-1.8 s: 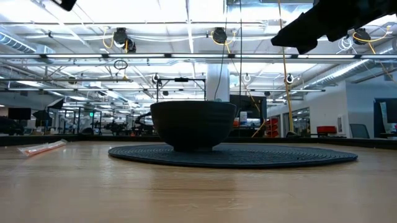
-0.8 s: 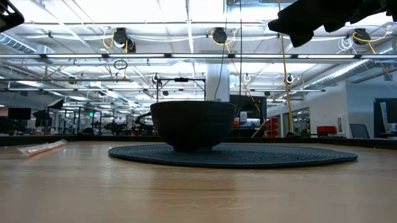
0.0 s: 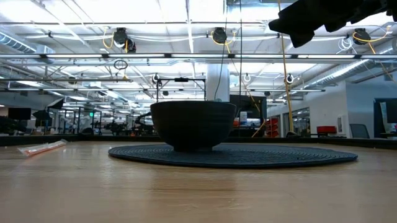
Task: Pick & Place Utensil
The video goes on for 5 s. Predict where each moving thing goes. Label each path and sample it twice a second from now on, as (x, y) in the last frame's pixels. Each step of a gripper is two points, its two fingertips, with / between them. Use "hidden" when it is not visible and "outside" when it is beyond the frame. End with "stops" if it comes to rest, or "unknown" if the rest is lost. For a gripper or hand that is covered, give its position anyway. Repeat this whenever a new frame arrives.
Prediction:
tall black cup: hidden hidden hidden hidden hidden hidden hidden (20, 53) (56, 50) (62, 71) (68, 88)
robot's left gripper: outside outside outside outside outside outside outside (10, 13)/(9, 13) (76, 33)/(75, 33) (94, 50)/(94, 50) (83, 65)/(83, 65)
robot's right gripper: (280, 16)/(273, 25) (278, 27)/(271, 35) (278, 27)/(270, 35) (277, 25)/(269, 33) (277, 25)/(269, 33) (277, 25)/(269, 33) (276, 23)/(269, 31) (276, 23)/(269, 32) (277, 25)/(269, 33) (285, 42)/(278, 50) (298, 14)/(285, 25)

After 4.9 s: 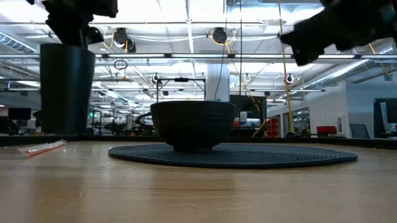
tall black cup: (66, 89) (75, 85) (83, 82) (92, 79) (101, 83) (105, 85) (94, 82) (85, 81) (83, 83) (77, 82) (98, 69)
robot's left gripper: (84, 65)/(84, 65) (88, 47)/(87, 47) (96, 53)/(96, 52) (123, 52)/(122, 51) (127, 52)/(126, 51) (131, 52)/(127, 48) (129, 51)/(126, 47) (125, 53)/(117, 45) (126, 58)/(109, 42) (111, 66)/(99, 54) (125, 58)/(125, 57)
robot's right gripper: (294, 30)/(283, 39) outside/(284, 5) outside outside outside stops

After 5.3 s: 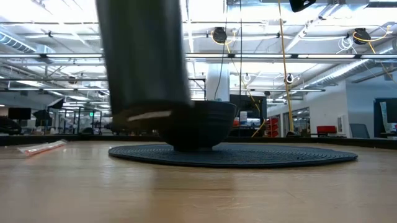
tall black cup: (144, 54) (171, 56) (226, 76) (243, 80) (250, 82) (250, 82) (250, 82) (250, 82) (253, 80) (252, 78) (262, 73)
robot's left gripper: (158, 34)/(157, 34) (189, 21)/(189, 21) (223, 45)/(223, 44) (229, 47)/(226, 35) (219, 0)/outside outside (103, 30)/(99, 26) (104, 32)/(102, 29) stops
robot's right gripper: outside outside outside outside outside outside outside outside outside/(274, 15) (296, 23)/(294, 25) (299, 23)/(298, 23)

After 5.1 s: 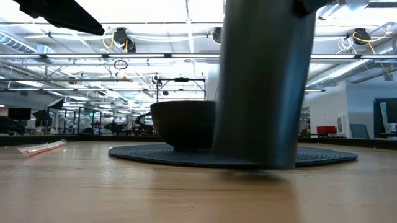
tall black cup: (264, 72) (293, 51) (282, 76) (271, 100) (262, 115) stops
robot's left gripper: (104, 32)/(102, 29) (104, 32)/(102, 29) (104, 32)/(102, 29) (104, 32)/(102, 29) (104, 33)/(102, 30) (104, 33)/(102, 30) (104, 33)/(102, 30) (102, 38)/(99, 35) (62, 102)/(68, 103) (61, 112)/(67, 114) (46, 134)/(56, 135)
robot's right gripper: (304, 16)/(303, 16) (312, 11)/(312, 11) (280, 47)/(280, 47) (262, 72)/(262, 72) (264, 93)/(264, 93) (265, 94)/(264, 95) (265, 90)/(262, 93) (270, 43)/(266, 48) outside/(284, 1) outside/(306, 7) outside

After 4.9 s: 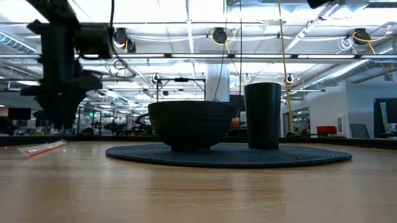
orange utensil in clear wrapper: (43, 148) (47, 148) (50, 149) (50, 149) (36, 150) (45, 146) (48, 123) (65, 93) (103, 55) (138, 37) (148, 38)
robot's left gripper: (58, 127)/(66, 127) (40, 148)/(58, 147) (54, 141)/(76, 135) (61, 151)/(79, 149) (60, 152)/(66, 152) (61, 152)/(61, 152) (82, 126)/(82, 126) (108, 71)/(108, 71) outside outside outside

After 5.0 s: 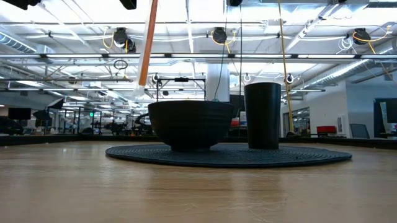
orange utensil in clear wrapper: (148, 38) (165, 40) (197, 46) (191, 51) (192, 54) (192, 52) (188, 50) (185, 47) (182, 44) (203, 35) (223, 27)

